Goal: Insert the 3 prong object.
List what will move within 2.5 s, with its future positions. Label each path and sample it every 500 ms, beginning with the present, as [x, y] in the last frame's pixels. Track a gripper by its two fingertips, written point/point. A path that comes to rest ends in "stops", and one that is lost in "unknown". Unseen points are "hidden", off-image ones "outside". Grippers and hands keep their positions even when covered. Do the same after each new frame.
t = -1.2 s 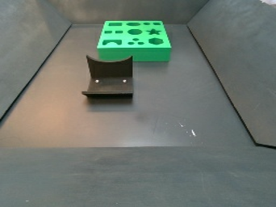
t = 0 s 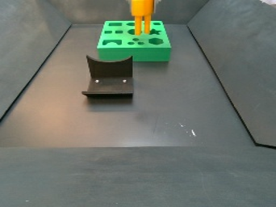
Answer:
orange three-prong peg: [142, 12] [138, 18] [136, 23] [135, 27] [136, 32] [137, 36]
robot gripper: [132, 10]/[154, 13] [128, 17]/[150, 20] [125, 22]/[147, 26] [125, 27]/[146, 31] [126, 33]/[147, 36] [127, 37]/[147, 41]

